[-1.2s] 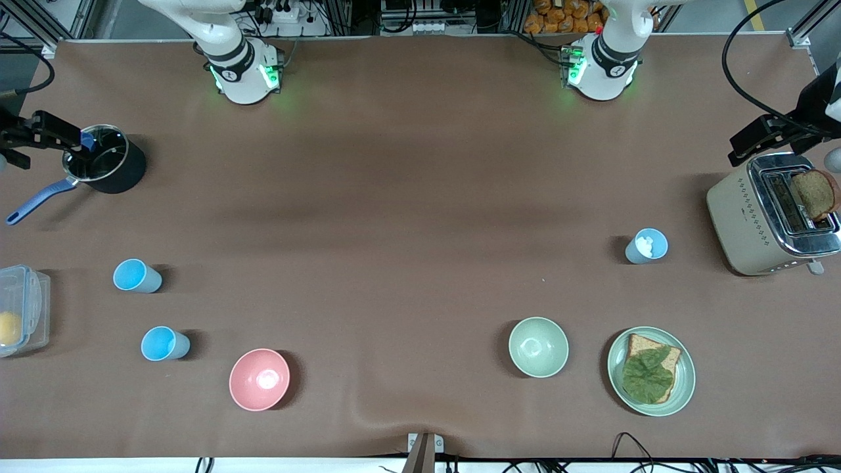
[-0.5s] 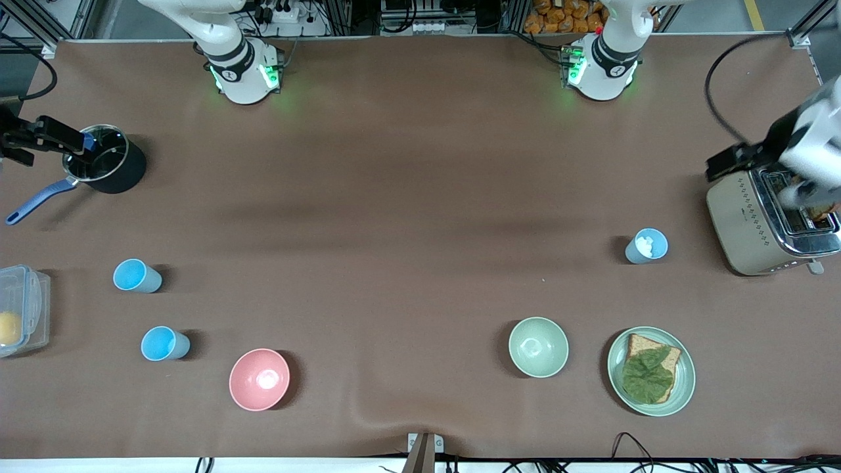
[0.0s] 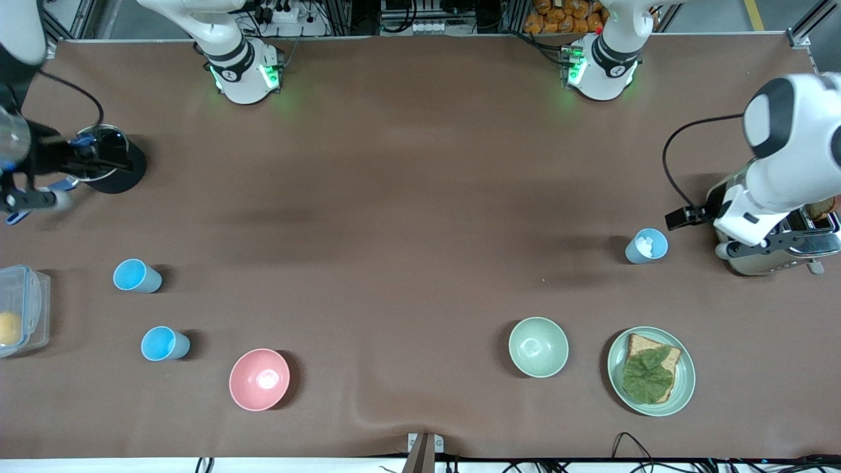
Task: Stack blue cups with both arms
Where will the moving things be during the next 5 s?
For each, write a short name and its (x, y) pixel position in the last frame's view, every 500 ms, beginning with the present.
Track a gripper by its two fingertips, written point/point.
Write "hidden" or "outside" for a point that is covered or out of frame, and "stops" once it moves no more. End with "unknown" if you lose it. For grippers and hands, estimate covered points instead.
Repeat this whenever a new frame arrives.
pale blue cup with white contents: (647, 246) (647, 246) (647, 246) (635, 245) (562, 231) (442, 193) (415, 201) stops
bright blue cup: (137, 276) (137, 276) (137, 276) (137, 276) (137, 274) (143, 266) (174, 245) hidden hidden hidden hidden
robot's left gripper: (670, 228)/(712, 220) (649, 238)/(684, 232) (647, 240)/(677, 235) (651, 245)/(656, 245) (580, 235)/(581, 235) (457, 191)/(458, 191) (420, 196)/(421, 196) (423, 219)/(444, 211) (503, 206)/(548, 192) (631, 213)/(683, 199) (679, 201)/(734, 189)
robot's right gripper: (82, 170)/(130, 167) (102, 219)/(141, 216) (126, 267)/(160, 255) (133, 270)/(164, 258) (142, 267)/(156, 262) (152, 261)/(154, 260) (181, 241)/(183, 240) (243, 226)/(245, 226) (347, 207)/(349, 207) (411, 194)/(413, 194) (420, 192)/(422, 192)

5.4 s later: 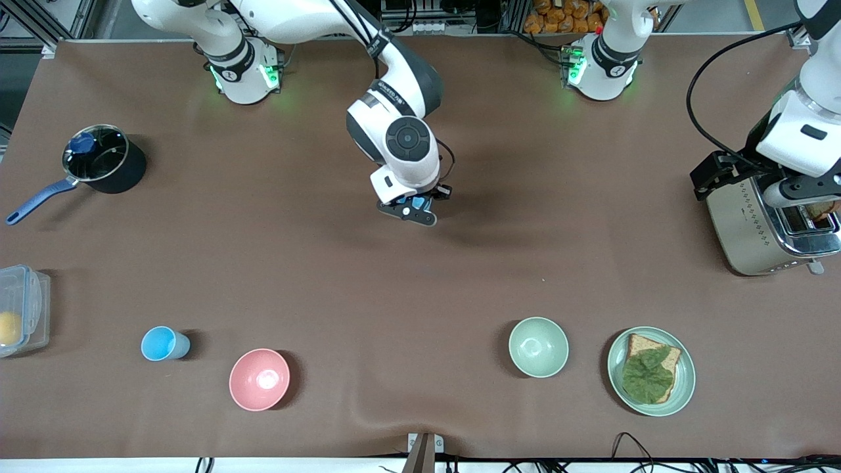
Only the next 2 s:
robot's right gripper: (421, 193)/(428, 195) (345, 211)/(381, 219) (213, 223)/(256, 225) (94, 205)/(145, 198) (38, 189)/(95, 183)

